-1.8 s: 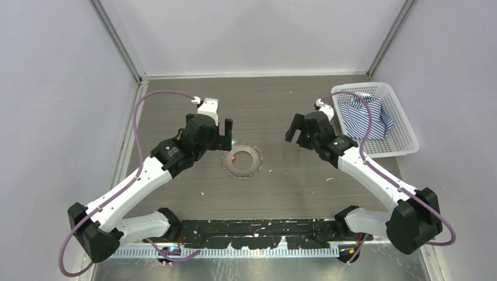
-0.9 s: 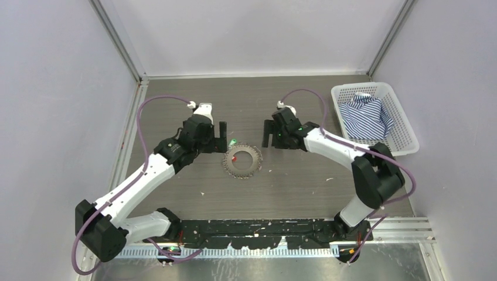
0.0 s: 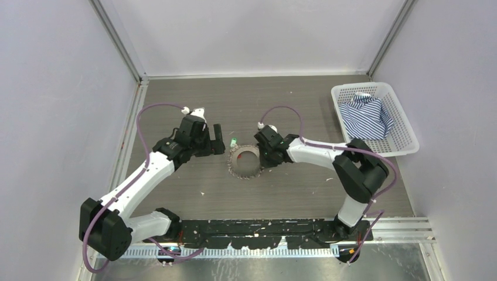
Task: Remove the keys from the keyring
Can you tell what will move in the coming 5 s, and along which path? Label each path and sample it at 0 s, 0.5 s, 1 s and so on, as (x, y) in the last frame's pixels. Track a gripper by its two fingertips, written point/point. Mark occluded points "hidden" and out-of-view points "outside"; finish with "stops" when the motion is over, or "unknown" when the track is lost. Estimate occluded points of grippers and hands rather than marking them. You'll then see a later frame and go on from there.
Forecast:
large metal keyring disc: (246, 161) (249, 172) (251, 178) (251, 178) (250, 178) (250, 178) (250, 177) (255, 182) (256, 184) (255, 185) (255, 178)
key with green tag: (234, 143) (236, 151) (237, 156) (236, 156) hidden hidden hidden (245, 165) hidden hidden hidden
key with red tag: (239, 156) (242, 159) (242, 161) (241, 162) hidden hidden hidden hidden hidden (256, 170) (258, 164)
robot's left gripper: (202, 150)/(224, 147) (203, 154)/(225, 151) (203, 161)/(222, 157) (200, 161)/(219, 157) (199, 162)/(218, 158) (200, 162)/(219, 158) (200, 162)/(219, 159) (211, 162)/(226, 158) (230, 169)/(241, 167) (243, 172)/(251, 173) (247, 176)/(253, 177)
robot's right gripper: (263, 167)/(264, 167) (265, 172)/(278, 169) (243, 151)/(250, 149) (240, 161)/(246, 160) (241, 161)/(246, 159) (240, 163)/(246, 160) (243, 160)/(243, 160) (249, 161)/(250, 161) (248, 167)/(249, 167) (249, 164)/(249, 164) (249, 158)/(249, 158)

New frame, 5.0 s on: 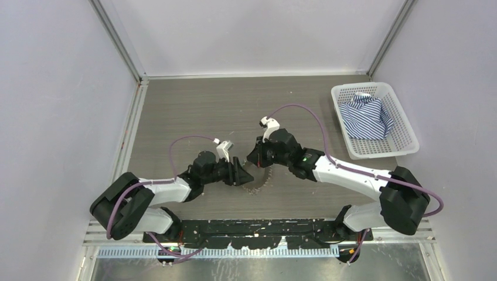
large metal keyring disc: (255, 177) (255, 141) (261, 122) (258, 119) (256, 117) (257, 116) (256, 106) (257, 106) (260, 108) (263, 109) (264, 115)
key with green tag: hidden hidden (251, 119) (256, 126) (260, 133) (262, 143) (264, 136) (266, 137) (268, 137) (271, 136) (273, 137)
key with red tag: (259, 164) (247, 135) (248, 122) (252, 123) (255, 125) (261, 127) (259, 119) (257, 117) (258, 116) (261, 116) (262, 122)
robot's left gripper: (247, 176)/(253, 177) (243, 163)/(244, 163) (255, 132)/(256, 134) (248, 122)/(248, 124) (247, 106)/(247, 107) (253, 118)/(252, 119) (248, 104)/(248, 105) (248, 107)/(249, 109) (251, 106)/(252, 109) stops
robot's right gripper: (249, 158)/(249, 158) (249, 149)/(251, 148) (272, 136)/(287, 136) (277, 142)/(292, 143) (283, 123)/(292, 117) (251, 118)/(266, 115) (283, 135)/(297, 128) (276, 143)/(286, 129) (276, 142)/(283, 125) (259, 142)/(269, 126) (257, 135)/(269, 122)

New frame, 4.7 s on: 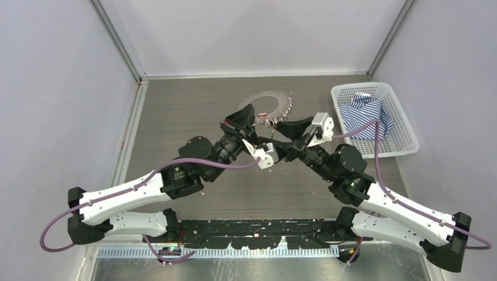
large metal keyring disc: (264, 109) (265, 121) (266, 133) (267, 146) (273, 159) (278, 167) (280, 180) (275, 176) (278, 177) (283, 178) (279, 171)
key with green tag: (273, 135) (273, 138) (274, 141) (275, 142) (279, 142) (281, 147) hidden hidden hidden hidden hidden
key with red tag: (262, 116) (263, 127) (264, 137) (265, 146) hidden hidden hidden hidden hidden hidden hidden
robot's left gripper: (254, 106)/(255, 109) (255, 107)/(256, 110) (254, 116)/(256, 118) (258, 144)/(260, 146) (254, 153)/(262, 165) (259, 145)/(267, 159) (263, 135)/(267, 141) (277, 152)/(278, 156) (281, 155)/(282, 159) (282, 164)/(282, 167) (283, 170)/(283, 174)
robot's right gripper: (258, 137)/(269, 122) (259, 133)/(269, 122) (270, 131)/(271, 130) (273, 149)/(273, 149) (282, 147)/(283, 146) (283, 158)/(284, 157) (286, 169)/(286, 168) (288, 166)/(288, 166) (290, 164)/(290, 164) (291, 158)/(292, 157) (292, 151)/(292, 151)

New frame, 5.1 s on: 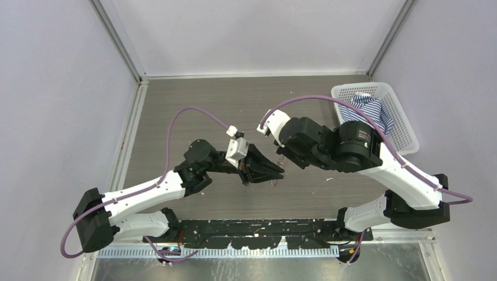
large metal keyring disc: (278, 169) (278, 166) (277, 162) (277, 160) (278, 158) (278, 159) (280, 161) (280, 163) (276, 163) (271, 160) (268, 157)
robot's left gripper: (284, 172)/(283, 176) (272, 146)/(277, 159) (275, 145)/(281, 160) (285, 148)/(292, 165) (279, 147)/(284, 154) (278, 144)/(282, 150) (279, 146)/(283, 151) (279, 149)/(282, 156) (278, 152)/(281, 158) (273, 148)/(276, 154) (271, 147)/(274, 153)
robot's right gripper: (292, 150)/(292, 149) (292, 149)/(292, 148) (290, 152)/(291, 151) (288, 152)/(288, 152) (286, 154)/(286, 153) (291, 158)/(291, 157) (295, 155)/(296, 154) (293, 153)/(294, 152) (290, 162)/(290, 162) (288, 159)/(288, 158) (286, 163)/(286, 162)

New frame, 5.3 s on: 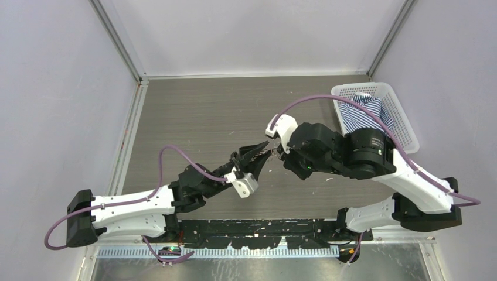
large metal keyring disc: (266, 155) (268, 151) (269, 149) (273, 142) (280, 135) (278, 132) stops
key with green tag: hidden (285, 152) (284, 151) (281, 149) (282, 147) (279, 145) (278, 146) (279, 145) (279, 143) stops
robot's left gripper: (269, 143)/(273, 149) (269, 142)/(272, 148) (268, 140)/(272, 146) (272, 133)/(276, 139) (274, 128)/(278, 133) stops
robot's right gripper: (287, 164)/(287, 164) (284, 159)/(285, 158) (284, 155)/(285, 154) (278, 154)/(278, 153) (275, 153)/(280, 147) (272, 157)/(284, 142) (266, 154)/(280, 135) (266, 150)/(276, 136) (269, 142)/(270, 141) (271, 140)/(271, 139) (273, 139)/(273, 138)

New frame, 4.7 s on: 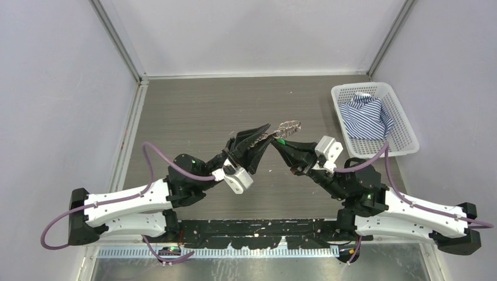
large metal keyring disc: (277, 134) (276, 133) (276, 132) (273, 130) (271, 131) (271, 134) (272, 137) (271, 140) (269, 143) (268, 151) (266, 161)
robot's left gripper: (272, 127)/(276, 133) (271, 126)/(275, 132) (270, 125)/(274, 131) (270, 128)/(274, 134) (270, 129)/(273, 134) (269, 129)/(272, 134) (272, 135)/(274, 140) (270, 135)/(272, 140) (268, 138)/(270, 144) (266, 145)/(268, 151) (268, 151)/(269, 157)
robot's right gripper: (272, 139)/(273, 138) (273, 139)/(274, 138) (270, 143)/(271, 142) (274, 139)/(275, 138) (273, 147)/(273, 146) (281, 150)/(281, 149) (278, 152)/(279, 151) (281, 152)/(282, 152) (285, 151)/(286, 150) (280, 152)/(281, 151) (288, 152)/(289, 151)

